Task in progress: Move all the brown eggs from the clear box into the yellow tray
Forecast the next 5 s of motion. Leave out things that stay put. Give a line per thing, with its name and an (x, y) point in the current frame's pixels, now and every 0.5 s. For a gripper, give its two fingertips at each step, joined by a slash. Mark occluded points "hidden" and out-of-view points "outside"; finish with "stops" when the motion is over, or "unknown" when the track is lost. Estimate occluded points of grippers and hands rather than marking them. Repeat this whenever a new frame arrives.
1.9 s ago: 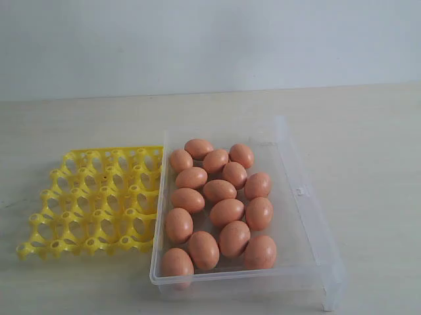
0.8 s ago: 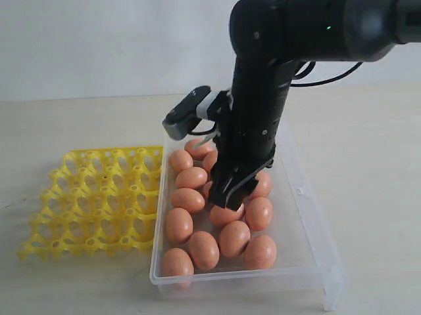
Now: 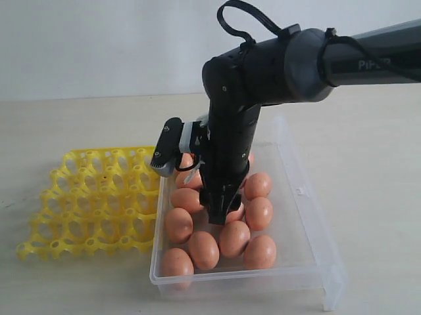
brown egg: hidden hidden hidden hidden hidden (100, 79) (90, 95) (78, 115) (66, 135) (66, 150) (65, 163)
brown egg: (259, 213) (256, 213) (265, 215) (273, 219) (278, 226) (278, 234) (276, 236) stops
brown egg: (227, 213) (230, 210) (239, 212) (251, 212) (268, 207) (280, 203) (277, 202) (273, 200) (270, 199) stops
brown egg: (258, 186) (260, 189) (259, 188) (256, 187) (252, 186) (249, 186) stops
brown egg: (235, 238) (232, 237) (240, 245) (243, 251) (238, 253) (234, 255) stops
brown egg: (260, 254) (257, 253) (274, 255) (282, 258) (275, 260) (270, 262) stops
robot's right gripper: (216, 216)/(221, 182) (220, 221)/(223, 182) (215, 226)/(219, 182) (217, 224)/(221, 198) (182, 169)/(191, 143) (89, 117)/(115, 104) (50, 129)/(77, 122) (50, 148)/(74, 136) (51, 145)/(76, 135) (50, 150)/(77, 137) (77, 120)/(110, 110)

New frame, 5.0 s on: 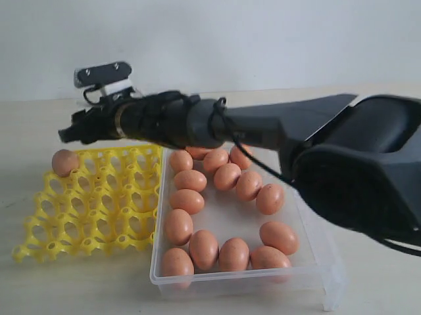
brown egg: (270, 199) (270, 199) (270, 199) (272, 200) (271, 199) (264, 196) (257, 194) (246, 188) (241, 184) stops
brown egg: (249, 186) (249, 186) (249, 186) (248, 188) (244, 192) (237, 192) (228, 193) (220, 184) (216, 179) stops
robot's right gripper: (77, 120)/(110, 110) (196, 155)/(218, 134) (244, 169)/(284, 166) (225, 169)/(263, 174) (223, 175)/(255, 177) (208, 170)/(243, 174) (206, 176)/(236, 178) (112, 135)/(138, 115) (73, 164)/(95, 140) (78, 169)/(95, 142) (77, 153)/(93, 125)

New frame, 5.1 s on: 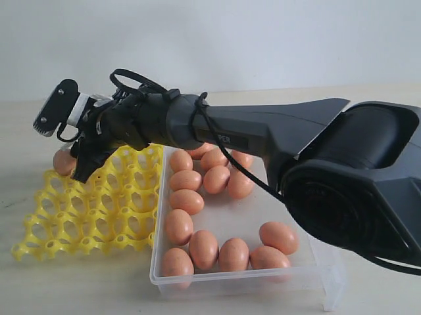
brown egg: (279, 238) (279, 238) (279, 238) (277, 231) (271, 213) (266, 196) (229, 171) (144, 135) (111, 132) hidden (126, 155)
robot's right gripper: (80, 152)/(96, 124) (86, 164)/(106, 135) (148, 132)/(177, 107) (263, 219)/(293, 191) (251, 232)/(279, 205) (269, 238)/(289, 216) (186, 128)/(209, 110) (116, 115)/(142, 104) (97, 140)/(121, 129) (103, 152)/(131, 137) (148, 122)/(180, 105)

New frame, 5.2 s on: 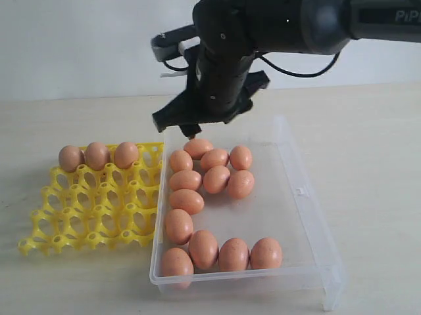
brown egg: (241, 184) (242, 186) (244, 187) (203, 149) (151, 101) hidden (151, 154) stops
brown egg: (241, 158) (241, 158) (241, 158) (241, 158) (241, 158) (241, 158) (241, 158) (242, 158) (244, 159) (247, 146) hidden
robot's right gripper: (189, 134)/(224, 120) (225, 163)/(261, 166) (231, 178)/(263, 186) (225, 165)/(253, 168) (132, 96)/(158, 88) (132, 141)/(155, 130) (132, 148)/(162, 132) (238, 146)/(272, 140) (227, 157)/(259, 152) (230, 141)/(255, 134) (54, 121)/(80, 103)

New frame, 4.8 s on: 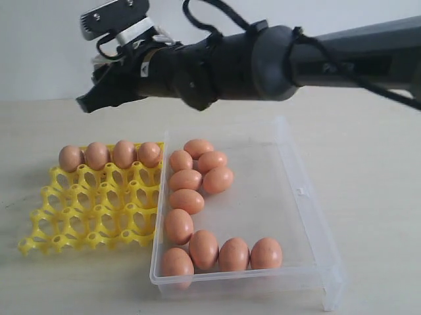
brown egg: hidden (54, 140) (55, 153) (58, 158) hidden (64, 177) stops
brown egg: (218, 180) (217, 180) (217, 180) (217, 180) (217, 180) (217, 180) (217, 180) (219, 181) (170, 125) hidden hidden
brown egg: (212, 162) hidden hidden hidden hidden (212, 161) (212, 161) (209, 162) (224, 150) (220, 159) (229, 154)
robot's right gripper: (95, 83)/(122, 68) (44, 158)/(71, 140) (43, 169)/(71, 155) (46, 176)/(75, 163) (62, 168)/(96, 149) (213, 151)/(249, 153) (206, 160)/(237, 174) (210, 174)/(235, 186) (155, 117)/(183, 120) (73, 129)/(100, 115) (67, 160)/(93, 144)

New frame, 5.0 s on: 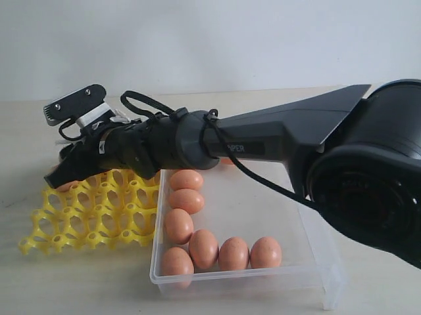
brown egg: (229, 154) (230, 153) (231, 153) (231, 153) (232, 153) (240, 152) (243, 155) (247, 156) (250, 155) (240, 156) (248, 157)
robot's right gripper: (67, 160)/(93, 144) (69, 172)/(98, 154) (112, 144)/(130, 129) (235, 148)/(238, 130) (220, 170)/(216, 136) (226, 172)/(222, 140) (226, 150)/(226, 150) (190, 145)/(211, 140) (182, 181)/(181, 152) (177, 182)/(176, 153) (183, 193)/(182, 170)

